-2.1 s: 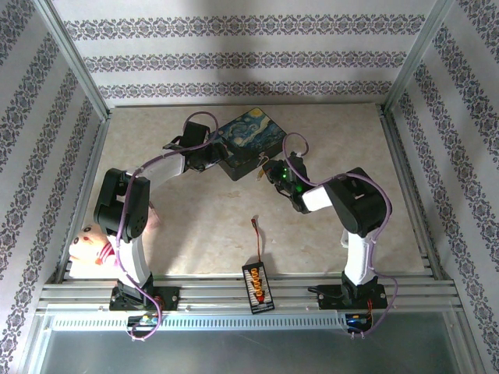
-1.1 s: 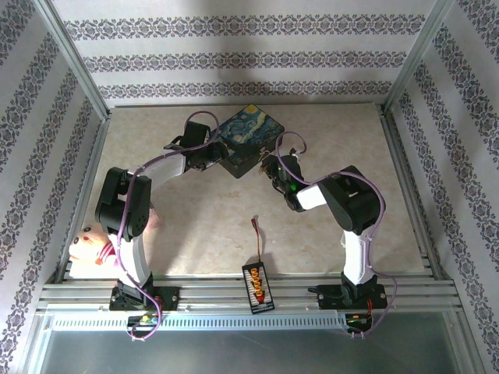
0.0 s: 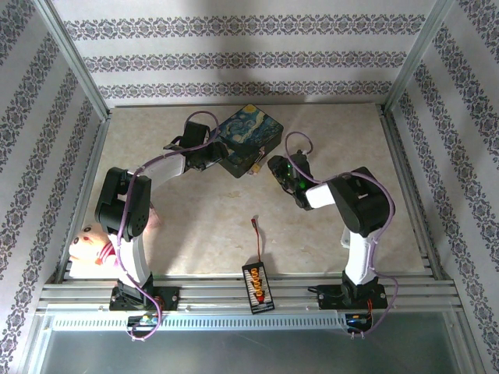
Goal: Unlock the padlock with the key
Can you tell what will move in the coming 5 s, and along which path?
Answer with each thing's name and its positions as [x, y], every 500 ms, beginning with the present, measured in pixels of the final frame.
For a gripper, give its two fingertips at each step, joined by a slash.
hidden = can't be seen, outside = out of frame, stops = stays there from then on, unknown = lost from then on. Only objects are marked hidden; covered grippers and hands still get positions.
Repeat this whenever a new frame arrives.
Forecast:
Starry Night painted box: [247, 139] [246, 139] [242, 136] [241, 136] [241, 136] [241, 136] [240, 135] [236, 135] stops
brass padlock: [257, 164] [256, 164] [252, 160] [253, 161] [254, 162] [257, 161] [258, 160] [258, 158] [259, 154] [263, 154] [271, 156]
robot's left gripper: [213, 161]/[224, 155] [213, 161]/[223, 155] [206, 154]/[216, 147] stops
robot's right gripper: [271, 161]/[275, 167] [254, 161]/[263, 167] [247, 166]/[260, 169] [249, 168]/[261, 170] [253, 169]/[259, 170] [257, 169]/[262, 170] [255, 167]/[259, 169] [252, 161]/[255, 164] [255, 153]/[257, 156] [259, 154]/[261, 156] [266, 153]/[269, 155]

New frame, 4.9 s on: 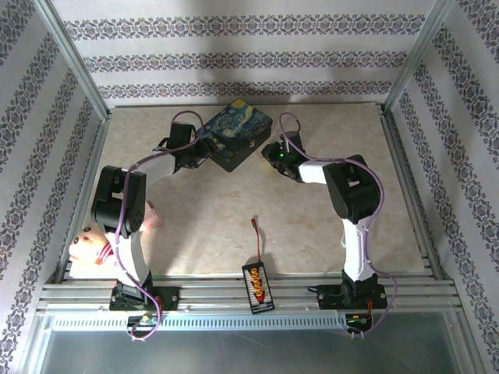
Starry Night painted box: [235, 134] [232, 137] [231, 138] [231, 139] [231, 139] [231, 139] [231, 139] [239, 148] [246, 157] stops
brass padlock: [269, 155] [285, 164] [295, 177] [299, 184] stops
robot's left gripper: [206, 158]/[214, 150] [200, 156]/[208, 149] [193, 160]/[203, 150] [188, 164]/[199, 153] [187, 164]/[199, 152] [191, 153]/[200, 143] [199, 148]/[205, 142] [206, 146]/[210, 142] [211, 155]/[217, 150] [195, 158]/[212, 146] [145, 184]/[171, 175]
robot's right gripper: [265, 152]/[267, 154] [278, 161]/[281, 162] [291, 187]/[295, 188] [297, 189]/[302, 189] [287, 161]/[302, 162] [261, 123]/[277, 126] [257, 126]/[269, 128] [265, 141]/[275, 142] [272, 160]/[282, 163] [285, 158]/[302, 163] [327, 172]/[357, 177]

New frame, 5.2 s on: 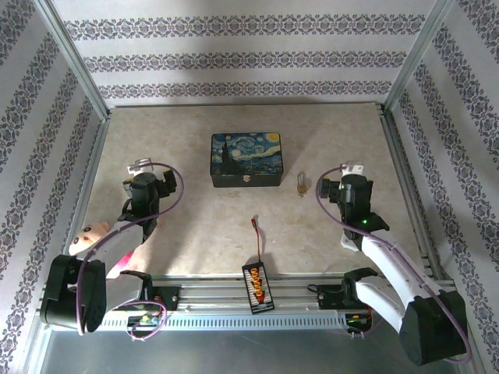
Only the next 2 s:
robot's left gripper: [137, 178]/[165, 172] [144, 182]/[171, 181] [149, 170]/[175, 171] stops
robot's right gripper: [327, 178]/[357, 180] [324, 181]/[353, 181] [321, 177]/[348, 177] [330, 169]/[358, 172] [330, 169]/[358, 172]

